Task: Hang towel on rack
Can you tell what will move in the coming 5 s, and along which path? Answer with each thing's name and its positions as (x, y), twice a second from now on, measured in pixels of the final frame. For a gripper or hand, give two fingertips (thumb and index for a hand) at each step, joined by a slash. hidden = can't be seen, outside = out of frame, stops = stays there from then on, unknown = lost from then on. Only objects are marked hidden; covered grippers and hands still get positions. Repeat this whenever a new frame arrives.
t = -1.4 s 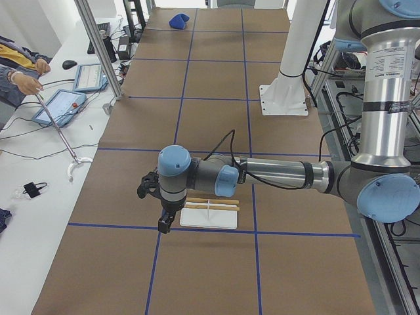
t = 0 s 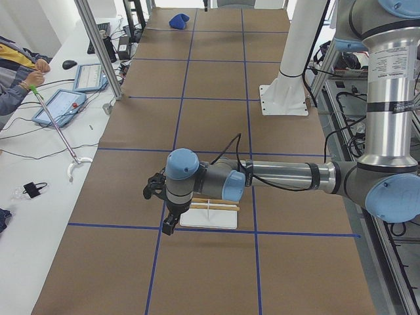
robot's left gripper: (171, 231)/(183, 210) (174, 230)/(186, 209) (179, 228)/(189, 206) (179, 228)/(189, 206) (179, 229)/(189, 207) (180, 229)/(189, 207) (180, 229)/(189, 207) (179, 229)/(189, 207) (179, 229)/(189, 207) (180, 229)/(189, 207) (178, 222)/(186, 199)
robot's right gripper: (202, 20)/(201, 15) (197, 26)/(195, 21) (191, 26)/(188, 20) (182, 22)/(180, 17) (180, 24)/(178, 18) (179, 25)/(177, 20) (178, 26)/(176, 20) (178, 27)/(176, 22) (177, 27)/(176, 24) (174, 23)/(174, 23) (169, 11)/(169, 11)

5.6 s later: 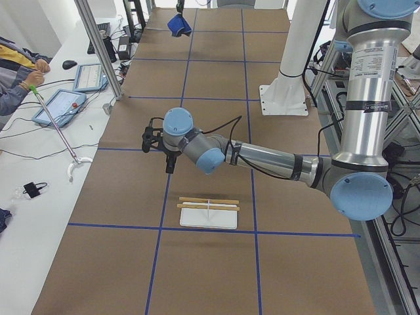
blue towel: (178, 26) (186, 38) (191, 47) (189, 48) (188, 49) (189, 52) (191, 54) (192, 54) (194, 55) (197, 57) (185, 76)
robot's left gripper: (169, 168)/(173, 147) (171, 125)/(170, 106) (180, 105)/(171, 88) (194, 93)/(181, 79) (201, 81)/(186, 70) (202, 75)/(186, 66) (206, 71)/(191, 62) (209, 69)/(195, 61) (202, 65)/(200, 64) (201, 64)/(201, 63) (197, 64)/(197, 64)
robot's right gripper: (177, 25)/(177, 25) (187, 40)/(187, 40) (188, 45)/(189, 44) (186, 45)/(186, 45) (184, 46)/(184, 46) (187, 49)/(188, 49) (189, 50)/(190, 50) (189, 50)/(190, 50) (192, 49)/(192, 49) (194, 50)/(195, 50) (193, 44)/(200, 50)

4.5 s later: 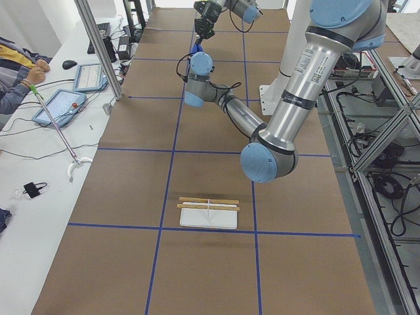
blue towel: (197, 56) (186, 75) (174, 94) (166, 113) (164, 133) (168, 150) (184, 163) (199, 175) hidden hidden hidden
robot's left gripper: (201, 64)/(201, 63) (197, 64)/(197, 63) (182, 68)/(182, 68) (168, 88)/(168, 88) (152, 112)/(152, 112) (153, 135)/(153, 134) (171, 153)/(172, 153) (188, 163)/(188, 162) (188, 183)/(188, 183) (189, 212)/(189, 211) (194, 228)/(194, 228)
robot's right gripper: (194, 50)/(195, 50) (193, 45)/(199, 50) (192, 37)/(202, 46) (192, 38)/(201, 47) (191, 40)/(200, 48) (191, 40)/(198, 47) (190, 40)/(198, 46) (191, 37)/(198, 40) (192, 30)/(197, 30) stops

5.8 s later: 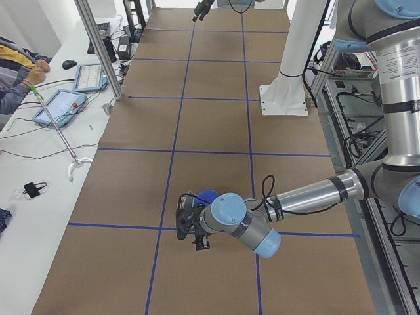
reacher stick with green handle: (58, 129) (58, 129) (58, 129) (58, 129) (58, 129) (55, 127) (51, 124) (37, 101) (17, 66) (9, 40) (26, 35)
hand on the left: (39, 68)/(44, 73) (39, 68)/(43, 73) (38, 67)/(43, 72) (31, 73)/(35, 80) (25, 80)/(27, 87) (23, 82)/(27, 90) (23, 81)/(30, 89) (21, 78)/(30, 84) (18, 72)/(26, 75) (18, 68)/(27, 70) (24, 67)/(34, 73)
hand on the right: (39, 67)/(45, 72) (39, 67)/(44, 72) (39, 67)/(44, 72) (39, 67)/(43, 72) (38, 68)/(41, 73) (37, 68)/(40, 73) (36, 68)/(39, 73) (35, 67)/(38, 72) (34, 66)/(37, 71) (29, 58)/(32, 64) (18, 40)/(18, 46)
robot's left gripper: (194, 239)/(192, 223) (181, 235)/(181, 210) (170, 241)/(174, 217) (167, 245)/(173, 220) (175, 252)/(181, 227) (184, 258)/(190, 232) (190, 248)/(194, 223) (183, 230)/(186, 207) (183, 232)/(186, 209) (183, 229)/(187, 205) (184, 225)/(188, 202)
robot's right gripper: (190, 28)/(196, 28) (191, 27)/(196, 24) (195, 23)/(197, 16) (197, 18)/(196, 11) (201, 15)/(197, 9) (205, 17)/(202, 12) (209, 18)/(205, 13) stops

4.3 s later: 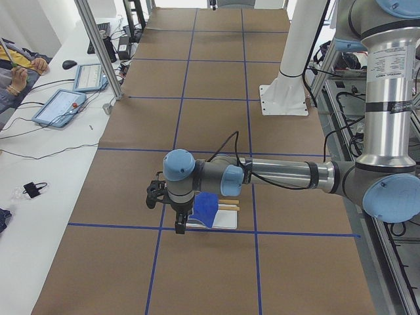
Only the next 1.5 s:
reacher stick with green handle: (3, 42) (24, 36) (17, 34) (6, 33)
hand on the left: (16, 68)/(24, 70) (22, 67)/(32, 72) (27, 67)/(38, 72) (31, 68)/(42, 71)
hand on the right: (33, 65)/(37, 71) (21, 44)/(22, 50) (13, 39)/(13, 45) (6, 37)/(5, 43)

